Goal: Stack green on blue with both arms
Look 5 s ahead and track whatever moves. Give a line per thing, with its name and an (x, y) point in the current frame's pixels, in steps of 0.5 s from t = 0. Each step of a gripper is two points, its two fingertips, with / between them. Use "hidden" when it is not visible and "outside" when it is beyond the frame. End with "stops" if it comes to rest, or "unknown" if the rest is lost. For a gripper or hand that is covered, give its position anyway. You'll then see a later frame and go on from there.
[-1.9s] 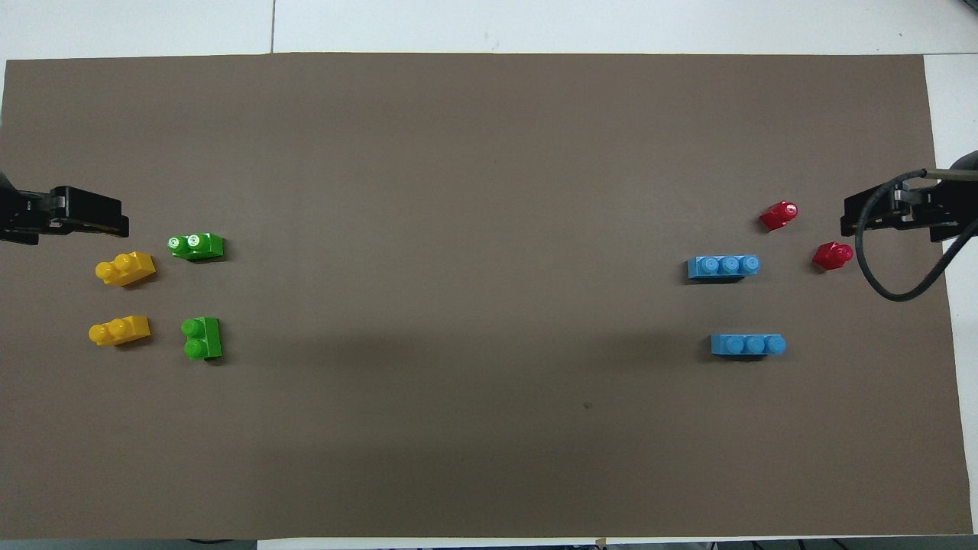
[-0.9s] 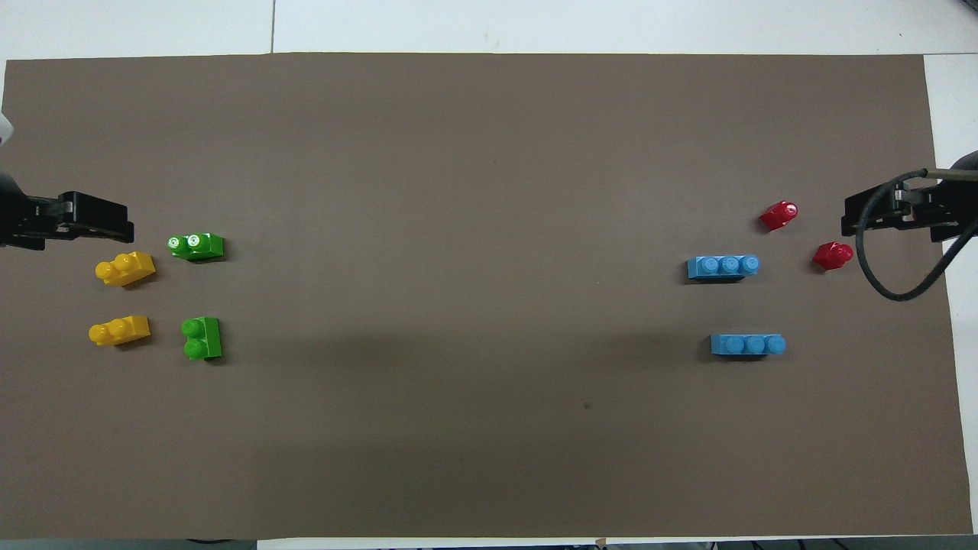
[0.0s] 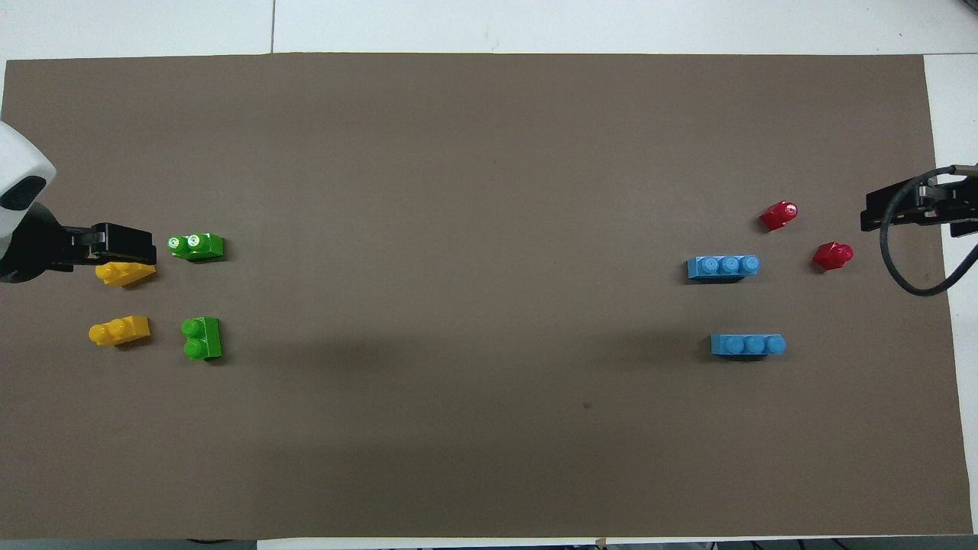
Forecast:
green brick: (202, 338) (202, 338) (202, 338) (202, 338) (202, 338) (202, 338) (202, 338) (203, 338) (194, 326) (174, 293) (189, 283)
robot's left gripper: (146, 252)/(67, 260) (180, 283)/(109, 290) (184, 312)/(120, 318) (196, 318)/(135, 329) (211, 322)/(154, 334) (223, 325)/(169, 336) (222, 329)/(177, 337) (215, 332)/(189, 336) (201, 320)/(181, 325) (183, 275)/(163, 287) (192, 267)/(176, 284)
robot's right gripper: (953, 227)/(868, 222) (948, 232)/(867, 205) (891, 241)/(841, 179) (832, 250)/(805, 184) (805, 255)/(784, 192) (784, 265)/(769, 207) (770, 282)/(755, 226) (760, 291)/(746, 237) (756, 294)/(743, 240) (751, 294)/(738, 242) (748, 289)/(738, 242)

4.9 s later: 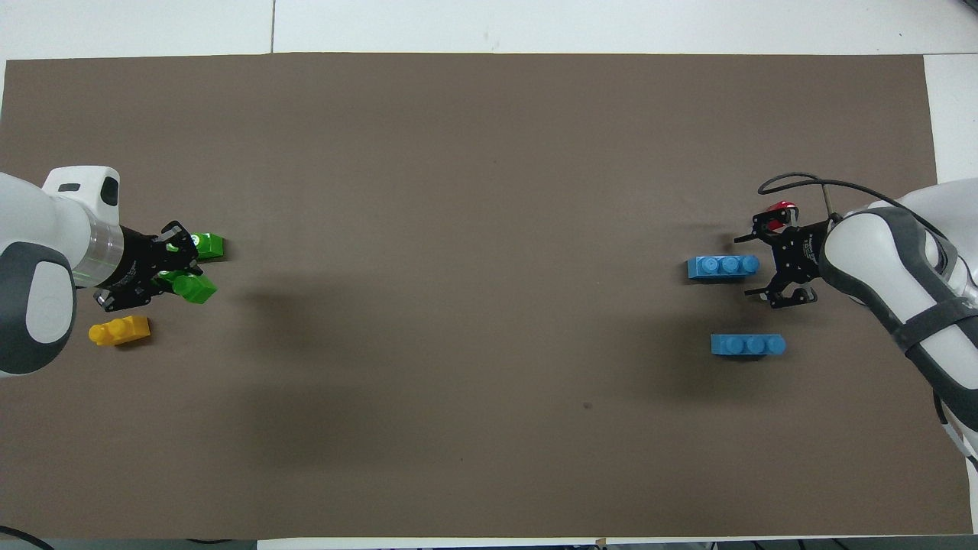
green brick: (188, 284) (197, 278) (200, 266) (216, 255) (240, 247) (279, 244) (329, 253) (398, 278) (438, 276) (454, 270) (461, 276)
long blue brick: (723, 267) (723, 267) (722, 252) (630, 233) (542, 236) (487, 264) (478, 277) stops
robot's left gripper: (192, 269)/(175, 285) (199, 262)/(184, 279) (200, 249)/(188, 269) (223, 238)/(213, 259) (231, 233)/(226, 255) (274, 229)/(272, 252) (328, 241)/(329, 264) (397, 273)/(399, 295) (437, 262)/(439, 283) (449, 258)/(450, 279) (462, 267)/(463, 288)
robot's right gripper: (748, 289)/(738, 242) (741, 278)/(736, 249) (740, 256)/(736, 236) (678, 223)/(674, 202) (543, 242)/(541, 220) (511, 273)/(511, 253) (494, 287)/(495, 267) stops

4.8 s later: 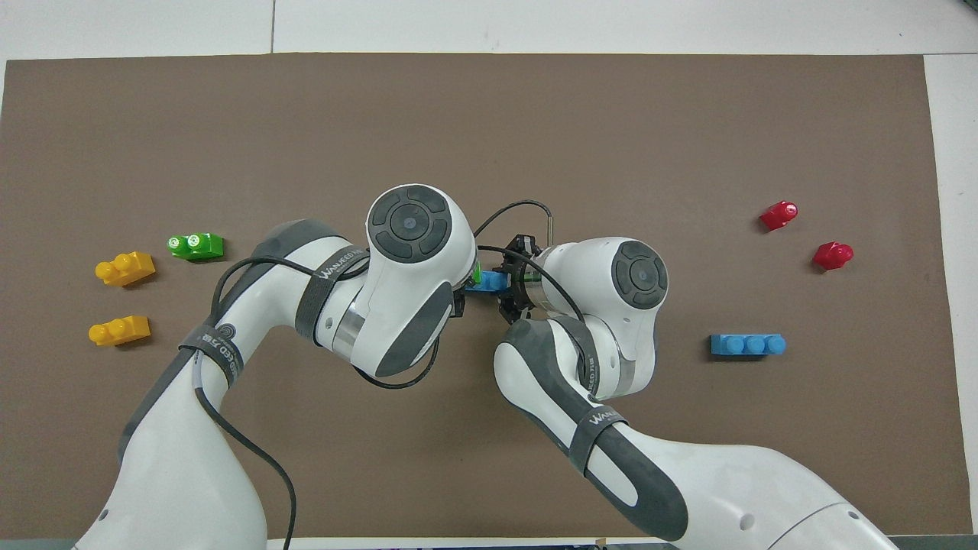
robot's left gripper: (455, 262)/(456, 283) (465, 266)/(466, 287) (466, 265)/(466, 286) (468, 265)/(466, 285) (459, 251)/(454, 303) (364, 225)/(357, 290) (222, 228)/(187, 295) (139, 248)/(73, 292) (116, 259)/(40, 292) (128, 265)/(50, 291) (112, 259)/(27, 273)
robot's right gripper: (497, 291)/(498, 271) (498, 290)/(499, 270) (499, 290)/(500, 270) (499, 290)/(500, 270) (505, 293)/(508, 266) (517, 296)/(523, 248) (576, 265)/(579, 208) (684, 228)/(654, 171) (811, 225)/(744, 202) (903, 230)/(824, 223) (905, 231)/(825, 224)

